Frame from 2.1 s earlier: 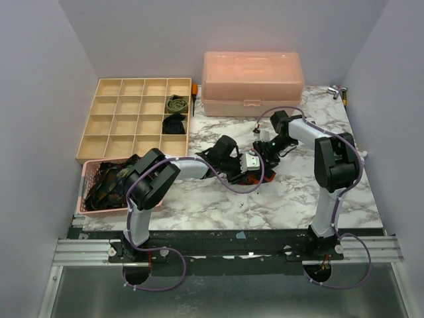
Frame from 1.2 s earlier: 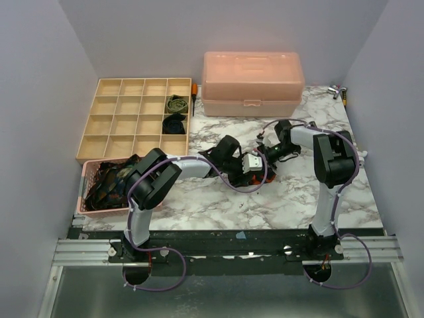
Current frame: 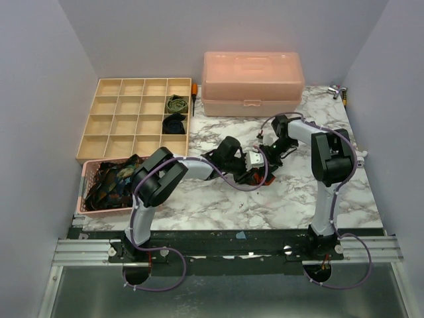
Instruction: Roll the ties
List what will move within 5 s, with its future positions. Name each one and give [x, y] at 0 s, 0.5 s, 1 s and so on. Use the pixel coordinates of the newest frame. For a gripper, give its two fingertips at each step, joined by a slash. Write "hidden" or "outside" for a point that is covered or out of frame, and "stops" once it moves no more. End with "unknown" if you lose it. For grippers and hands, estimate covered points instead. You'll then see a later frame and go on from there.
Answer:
orange and black striped tie: [262, 177] [260, 177] [260, 177] [259, 178] [260, 177] [256, 177] [252, 175] [250, 161] [244, 135] [227, 127] [195, 132]
robot's left gripper: [255, 175]/[256, 181] [252, 175]/[253, 183] [252, 175]/[253, 183] [253, 175]/[254, 182] [252, 175]/[254, 182] [252, 174]/[253, 185] [238, 159]/[245, 180] [217, 137]/[225, 160] [204, 121]/[216, 147] [177, 98]/[198, 117] [148, 116]/[171, 122]
robot's right gripper: [260, 178]/[260, 178] [273, 168]/[282, 173] [260, 168]/[268, 179] [255, 170]/[262, 177] [256, 173]/[263, 179] [258, 176]/[258, 176] [259, 178]/[259, 178] [260, 164]/[260, 164] [251, 139]/[251, 139] [240, 123]/[240, 123] [204, 135]/[204, 135]

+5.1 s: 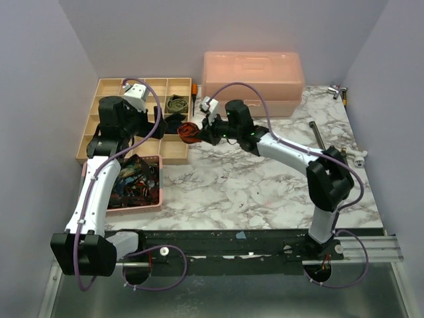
orange and black striped tie: [189, 133] [177, 136] [174, 140] [173, 143] [171, 146] stops
robot's left gripper: [144, 117]/[167, 123] [139, 124]/[162, 126] [144, 131]/[165, 132] [162, 131]/[168, 132] [171, 143]/[176, 143] [171, 147]/[175, 148] [169, 147]/[175, 149] [168, 128]/[178, 132] [169, 141]/[173, 143] [165, 143]/[182, 153] [171, 137]/[186, 147]
robot's right gripper: [197, 135]/[197, 135] [181, 140]/[181, 140] [179, 145]/[179, 145] [176, 148]/[177, 147] [175, 151]/[178, 147] [174, 155]/[182, 144] [185, 158]/[196, 143] [200, 140]/[212, 125] [230, 129]/[245, 116] [236, 131]/[252, 119] [237, 131]/[252, 119]

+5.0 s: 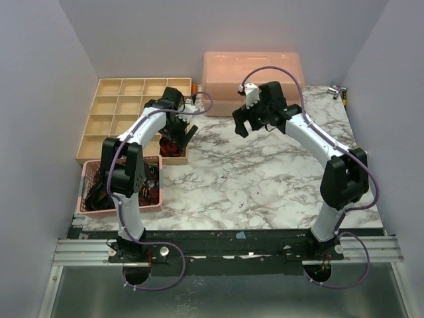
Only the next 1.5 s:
robot's left gripper: [170, 138]/[185, 149] [170, 123]/[181, 131] [168, 112]/[187, 123] [141, 110]/[164, 115]
robot's right gripper: [237, 131]/[252, 119] [242, 129]/[259, 119] [273, 126]/[292, 121] [299, 136]/[320, 134]

